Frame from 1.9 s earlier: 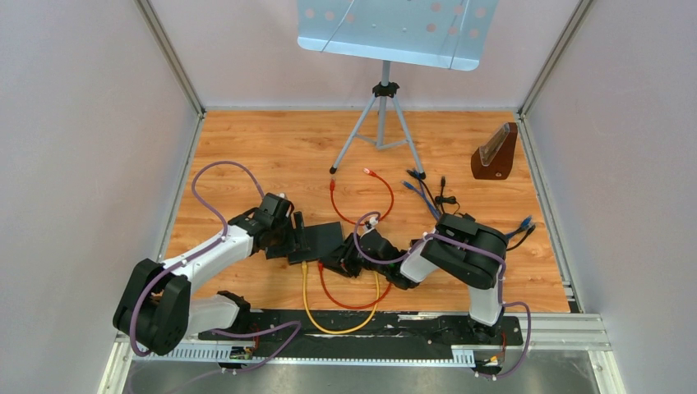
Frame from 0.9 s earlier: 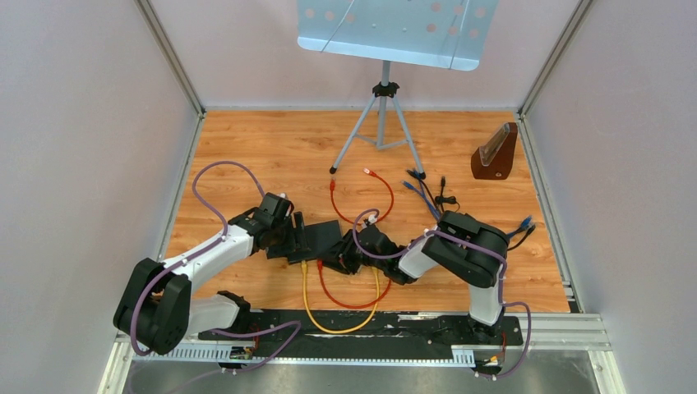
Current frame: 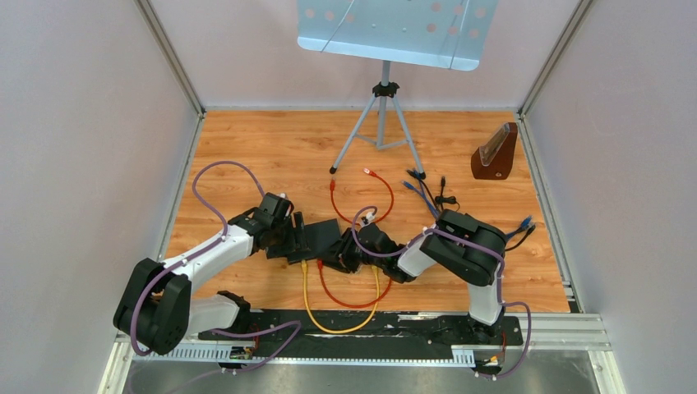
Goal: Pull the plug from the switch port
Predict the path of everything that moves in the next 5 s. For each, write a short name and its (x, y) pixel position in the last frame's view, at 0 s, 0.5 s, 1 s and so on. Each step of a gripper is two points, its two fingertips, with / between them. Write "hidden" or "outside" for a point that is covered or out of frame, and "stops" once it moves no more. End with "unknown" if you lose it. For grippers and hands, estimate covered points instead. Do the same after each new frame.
red ethernet cable: (355, 284) (355, 284) (355, 283) (357, 281) (359, 279) (362, 273) (364, 268) (369, 251) (382, 203) (386, 177) (370, 190)
robot's left gripper: (287, 254)/(309, 248) (287, 254)/(309, 248) (286, 254)/(308, 248) (286, 254)/(309, 248) (278, 252)/(306, 245) (269, 248)/(297, 239) (267, 250)/(296, 240) stops
robot's right gripper: (319, 256)/(323, 261) (318, 257)/(322, 261) (320, 257)/(321, 258) (322, 267)/(325, 268) (337, 278)/(346, 275) (340, 303)/(348, 295) (344, 298)/(344, 297) (339, 280)/(340, 279) (356, 226)/(357, 226) (353, 185)/(354, 184) (332, 195)/(333, 195)

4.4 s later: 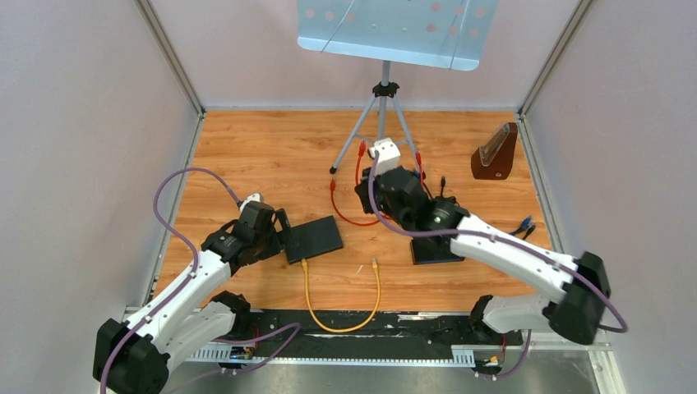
red ethernet cable: (389, 174) (373, 187) (360, 198) stops
robot's left gripper: (267, 251)/(295, 240) (267, 252)/(295, 241) (266, 253)/(294, 241) (265, 253)/(293, 242) (268, 250)/(297, 241) (271, 245)/(294, 238) (279, 246)/(298, 240) (284, 248)/(298, 242) stops
robot's right gripper: (357, 188)/(358, 188) (331, 193)/(332, 193) (337, 189)/(342, 189) (343, 208)/(362, 208) (342, 235)/(358, 237) (315, 263)/(327, 267) (307, 258)/(316, 263) (304, 256)/(312, 261) stops

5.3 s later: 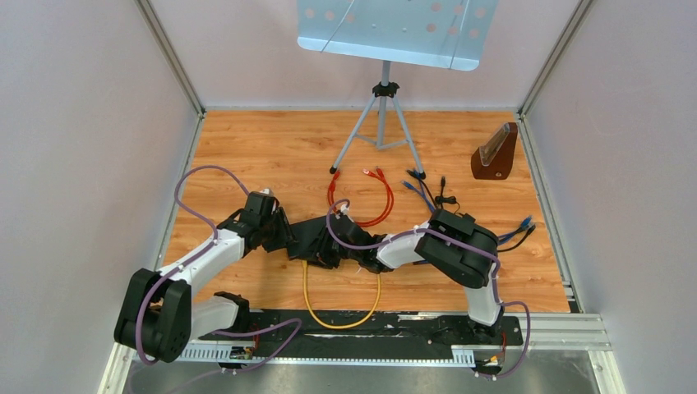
robot's right gripper: (302, 255)/(307, 259) (302, 255)/(307, 259) (303, 253)/(307, 258) (306, 256)/(307, 257) (309, 258)/(309, 259) (311, 260)/(312, 260) (315, 262)/(315, 263) (312, 266)/(318, 268) (307, 248)/(314, 255) (323, 255)/(330, 261) (319, 254)/(326, 261)

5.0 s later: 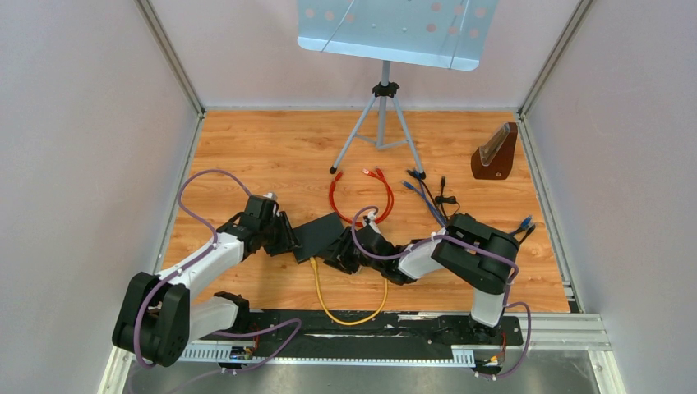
robot's left gripper: (292, 249)/(301, 245) (292, 249)/(301, 245) (292, 249)/(301, 245) (292, 249)/(301, 245) (292, 249)/(301, 245) (292, 249)/(301, 245) (292, 249)/(301, 245) (292, 249)/(301, 245) (292, 247)/(301, 243) (287, 251)/(304, 244) (278, 254)/(299, 245)
robot's right gripper: (319, 254)/(327, 261) (316, 254)/(319, 257) (315, 255)/(316, 255) (315, 255)/(318, 258) (314, 256)/(315, 256) (314, 265)/(315, 265) (316, 256)/(325, 259) (312, 259)/(315, 261) (313, 262)/(314, 262) (319, 274)/(329, 275) (330, 310)/(342, 302)

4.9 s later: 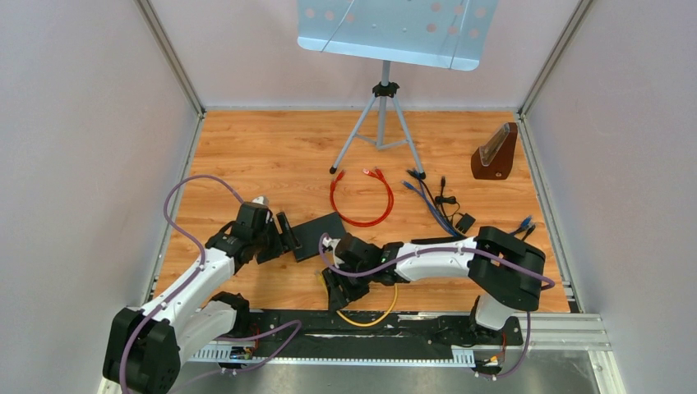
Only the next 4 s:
black network switch: (319, 236) (319, 236) (319, 236) (319, 236) (319, 236) (319, 236) (321, 237) (337, 247) (343, 250)
yellow ethernet cable: (358, 288) (359, 281) (362, 250) (387, 186) (376, 198) stops
robot's left gripper: (279, 253)/(300, 244) (275, 256)/(299, 245) (271, 254)/(296, 242) (269, 253)/(295, 241) (270, 253)/(296, 241) (277, 252)/(301, 242) (289, 248)/(311, 240) (313, 253)/(332, 251) (298, 241)/(324, 237)
robot's right gripper: (331, 308)/(343, 301) (333, 301)/(334, 301) (338, 273)/(339, 272) (373, 180)/(374, 179) (350, 197)/(351, 197) (345, 207)/(359, 206) (339, 233)/(350, 232) (362, 259)/(370, 258) (372, 243)/(399, 240)

